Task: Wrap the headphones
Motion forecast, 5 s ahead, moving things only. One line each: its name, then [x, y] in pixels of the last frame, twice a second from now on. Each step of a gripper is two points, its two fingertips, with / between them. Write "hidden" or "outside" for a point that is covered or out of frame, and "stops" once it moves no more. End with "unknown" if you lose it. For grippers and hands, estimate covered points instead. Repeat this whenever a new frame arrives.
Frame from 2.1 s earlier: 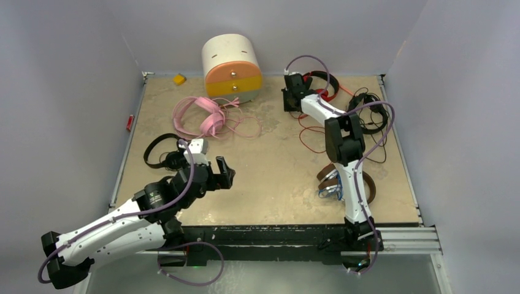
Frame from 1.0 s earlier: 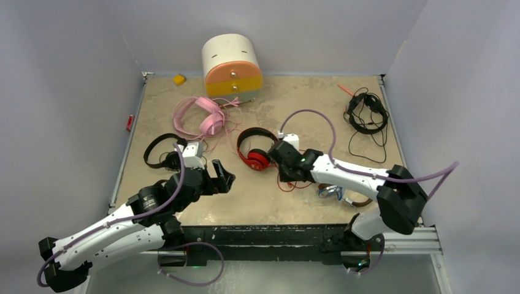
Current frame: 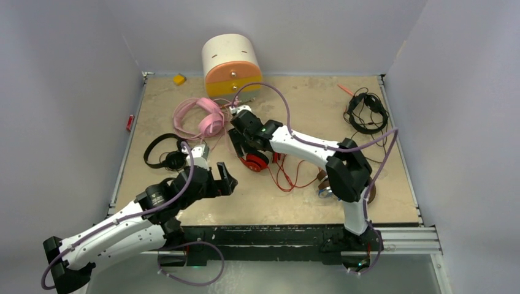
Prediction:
red headphones: [258, 150] [257, 154] [257, 154] [258, 154] [260, 155] [261, 156] [261, 157] [262, 156] [264, 157] [267, 169] [259, 179]
robot's left gripper: [213, 183]/[236, 181] [210, 182]/[233, 179] [217, 178]/[240, 176] [205, 175]/[226, 166] [213, 173]/[231, 165] [222, 162]/[234, 157] [223, 158]/[231, 153] [227, 157]/[228, 156] [227, 155]/[228, 154] [199, 123]/[201, 121] [194, 132]/[209, 117]
robot's right gripper: [241, 151]/[257, 143] [260, 172]/[269, 165] [256, 173]/[274, 160] [237, 154]/[255, 143] [256, 166]/[271, 157] [264, 162]/[280, 153] [239, 154]/[247, 147] [238, 162]/[245, 157] [244, 160]/[244, 160] [249, 185]/[249, 184] [243, 187]/[254, 176]

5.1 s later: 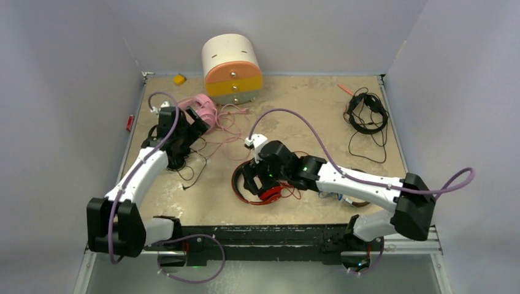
red headphones: [258, 181] [258, 181] [258, 181] [258, 181] [258, 181] [258, 179] [252, 167] [247, 150] [246, 144] [242, 150] [243, 161]
robot's left gripper: [193, 140]/[210, 126] [212, 174]/[228, 167] [218, 185]/[238, 180] [228, 177]/[243, 177] [231, 182]/[241, 183] [237, 179]/[239, 179] [222, 166]/[224, 166] [218, 145]/[220, 145] [222, 141]/[224, 141] [218, 147]/[219, 147] [220, 159]/[222, 159]
robot's right gripper: [245, 185]/[261, 172] [261, 183]/[282, 174] [265, 178]/[287, 170] [269, 180]/[291, 172] [270, 180]/[292, 173] [273, 180]/[295, 173] [281, 181]/[304, 174] [278, 181]/[295, 167] [271, 175]/[283, 163] [282, 151]/[284, 150] [271, 143]/[273, 141]

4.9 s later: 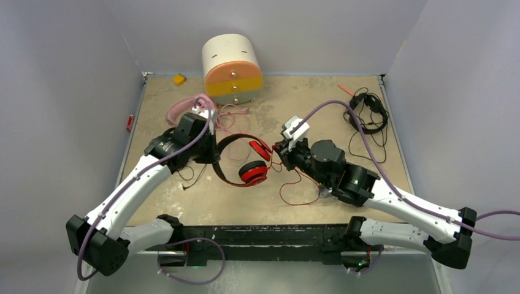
red headphones: [243, 160] [245, 167] [249, 173] [249, 169] [246, 160] [241, 148] [238, 127] [227, 122] [213, 124] [218, 127] [241, 137]
robot's left gripper: [218, 158]/[220, 158] [221, 160]/[223, 161] [225, 164]/[226, 165] [223, 167]/[225, 168] [220, 163]/[222, 163] [211, 147]/[213, 147] [222, 129]/[223, 129] [187, 118]/[190, 117] [177, 123]/[179, 123] [188, 123]/[190, 123] [221, 137]/[223, 137]
robot's right gripper: [273, 144]/[275, 143] [263, 145]/[267, 140] [260, 144]/[264, 140] [289, 126]/[294, 124] [281, 136]/[287, 134] [274, 140]/[293, 134] [288, 137]/[310, 136] [295, 136]/[317, 138] [303, 133]/[325, 135] [277, 142]/[291, 134] [277, 146]/[290, 138]

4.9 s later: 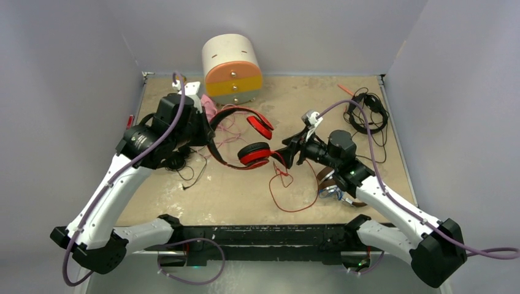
red headphones: [241, 138] [244, 134] [226, 116] [226, 114] [227, 110] [223, 88] [159, 68] [182, 77] [203, 87] [208, 95] [212, 97]
robot's left gripper: [212, 133]/[214, 133] [222, 139]/[224, 139] [205, 128]/[206, 127] [203, 127]/[205, 126] [205, 123]/[207, 122] [205, 111]/[206, 109] [157, 97]/[158, 95] [158, 103]/[158, 101] [187, 114]/[187, 112] [190, 118]/[191, 116] [195, 119]/[196, 117]
robot's right gripper: [271, 152]/[282, 141] [290, 145]/[306, 142] [290, 150]/[306, 148] [279, 151]/[292, 145] [272, 146]/[274, 144] [265, 154]/[265, 154] [278, 185]/[278, 185] [282, 178]/[282, 178] [265, 172]/[282, 162] [255, 135]/[274, 123] [249, 127]/[264, 115]

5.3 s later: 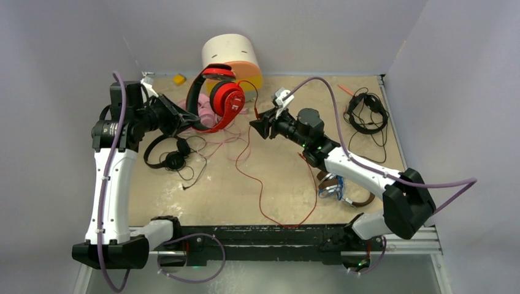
red headphones: [216, 98] [250, 106] [267, 108] [254, 81] [226, 71] [222, 100] [231, 115] [233, 137] [240, 138] [242, 140] [241, 151]
robot's left gripper: [199, 119]/[200, 118] [233, 124]/[234, 123] [253, 128]/[254, 127] [239, 99]/[240, 98] [199, 83]/[200, 82] [189, 113]/[190, 112] [205, 120]/[207, 120] [203, 136]/[205, 135] [217, 136]/[218, 136] [230, 132]/[232, 131] [214, 144]/[216, 144]
robot's right gripper: [250, 122]/[256, 116] [248, 127]/[248, 127] [239, 138]/[239, 138] [235, 155]/[235, 155] [235, 169]/[235, 169] [232, 154]/[232, 154] [245, 154]/[245, 154] [256, 128]/[256, 128] [242, 141]/[242, 141] [249, 148]/[249, 148] [259, 137]/[259, 137]

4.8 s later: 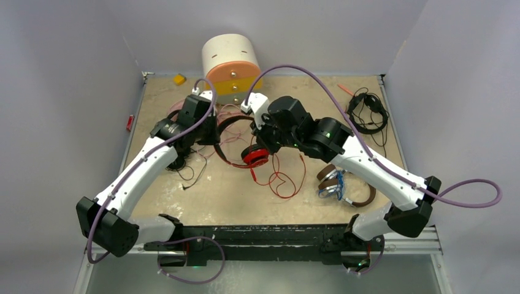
red headphones: [243, 141] [239, 162] [246, 174] [254, 172] [259, 170] [261, 171] [263, 171] [263, 156] [258, 128] [228, 104] [218, 111]
robot's left gripper: [218, 138]/[220, 138] [216, 150]/[217, 150] [227, 157]/[228, 158] [236, 158]/[238, 159] [242, 160]/[243, 161] [241, 162]/[243, 162] [243, 160]/[245, 160] [240, 150]/[242, 150] [238, 127]/[239, 127] [208, 112]/[209, 111] [189, 120]/[190, 119]
robot's right gripper: [257, 140]/[257, 140] [262, 131]/[262, 131] [271, 123]/[271, 123] [279, 135]/[279, 135] [279, 118]/[279, 118] [269, 114]/[269, 114] [277, 121]/[277, 121] [278, 140]/[278, 140] [267, 155]/[267, 155] [245, 184]/[245, 184] [230, 177]/[230, 177]

